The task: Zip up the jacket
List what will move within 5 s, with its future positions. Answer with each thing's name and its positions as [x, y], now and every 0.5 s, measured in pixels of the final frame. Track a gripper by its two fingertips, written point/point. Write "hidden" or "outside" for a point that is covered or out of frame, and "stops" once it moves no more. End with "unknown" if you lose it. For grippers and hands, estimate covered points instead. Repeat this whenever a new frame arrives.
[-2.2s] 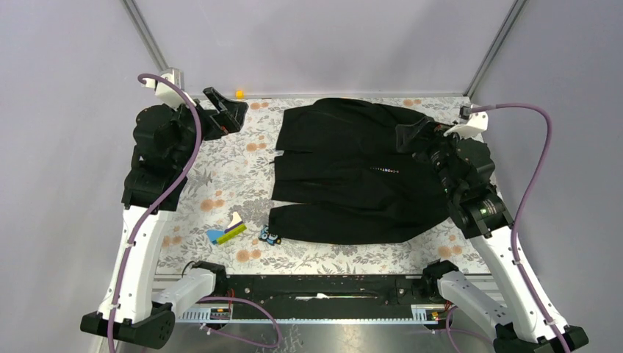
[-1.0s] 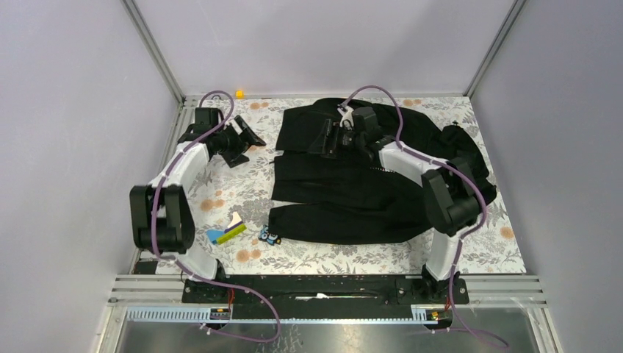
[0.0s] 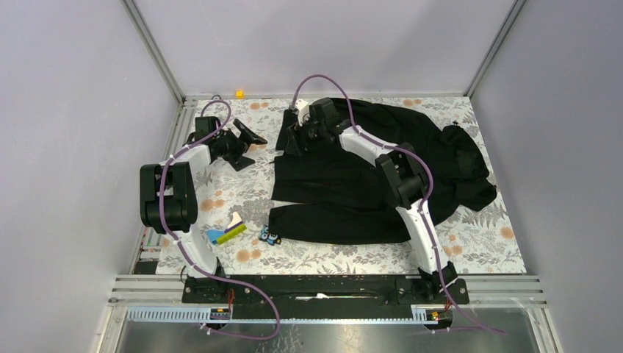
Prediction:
robot's left gripper: [255, 161]/[266, 141] [259, 169]/[268, 149] [266, 177]/[271, 157] [270, 171]/[277, 152] [279, 168]/[288, 157] [284, 168]/[287, 165] stops
robot's right gripper: [286, 152]/[296, 142] [283, 167]/[289, 158] [288, 167]/[288, 166] [291, 169]/[291, 169] [291, 160]/[291, 160] [293, 164]/[298, 157] [296, 150]/[317, 148] [291, 151]/[301, 164] [292, 157]/[297, 166] [293, 159]/[297, 169] [295, 166]/[295, 167]

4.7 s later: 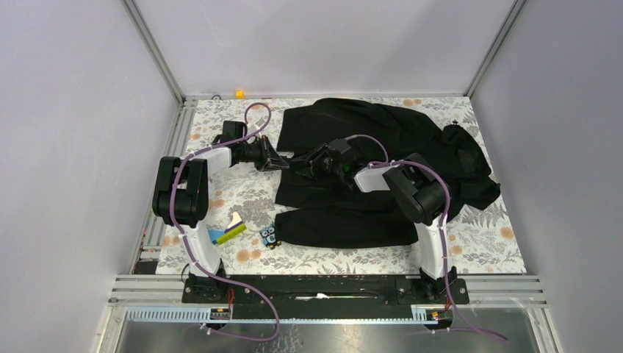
robot's left gripper: [288, 166]/[288, 166] [287, 167]/[291, 164] [286, 178]/[291, 166] [284, 171]/[286, 164] [285, 169]/[286, 164] [285, 165]/[285, 164] [289, 153]/[289, 153] stops
robot's right gripper: [293, 160]/[297, 169] [295, 166]/[295, 166] [295, 168]/[295, 168] [297, 171]/[297, 171] [297, 172]/[297, 172] [298, 172]/[298, 172] [293, 156]/[309, 153] [298, 146]/[311, 137] [298, 156]/[305, 151] [299, 153]/[305, 149] [297, 155]/[299, 154]

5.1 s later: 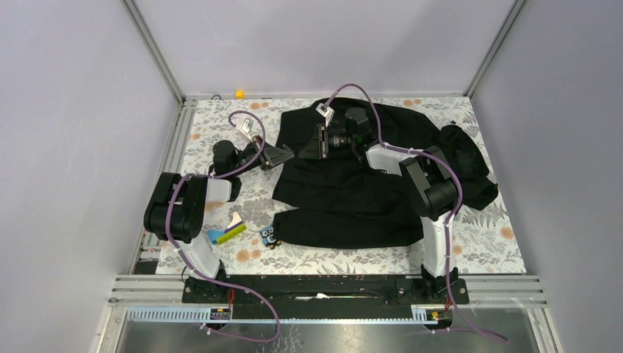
robot's left gripper: [293, 153]/[293, 153] [293, 154]/[293, 154] [291, 157]/[292, 153] [278, 161]/[281, 151] [284, 154]/[290, 150] [285, 153]/[290, 150] [289, 156]/[291, 154] [290, 157]/[290, 157] [285, 181]/[285, 180] [288, 192]/[289, 191] [289, 192]/[289, 191]
robot's right gripper: [297, 156]/[298, 155] [295, 157]/[296, 155] [295, 156]/[295, 156] [295, 157]/[295, 157] [294, 157]/[294, 157] [294, 157]/[294, 157] [294, 157]/[294, 157] [294, 158]/[294, 158] [290, 141]/[297, 139] [276, 145]/[285, 139] [277, 152]/[290, 143]

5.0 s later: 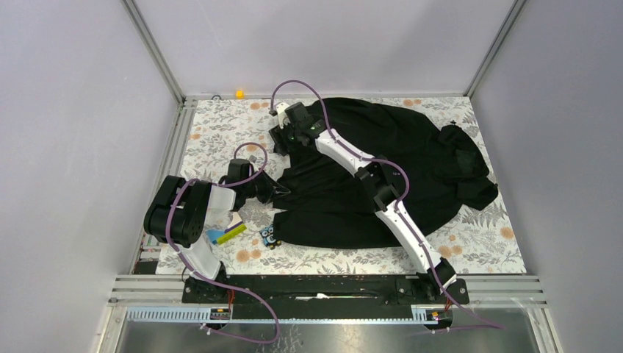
robot's left gripper: [289, 192]/[289, 191] [289, 192]/[290, 191] [290, 191]/[290, 190] [290, 183]/[290, 183] [289, 190]/[290, 189] [290, 189]/[290, 189] [290, 190]/[291, 189] [296, 176]/[296, 176] [298, 167]/[298, 167] stops
robot's right gripper: [278, 152]/[290, 143] [277, 151]/[281, 147] [275, 151]/[275, 151] [278, 131]/[289, 123] [271, 152]/[285, 137] [278, 151]/[281, 148] [278, 149]/[278, 149] [291, 135]/[291, 135] [312, 163]/[312, 163] [309, 162]/[309, 162] [308, 166]/[308, 166]

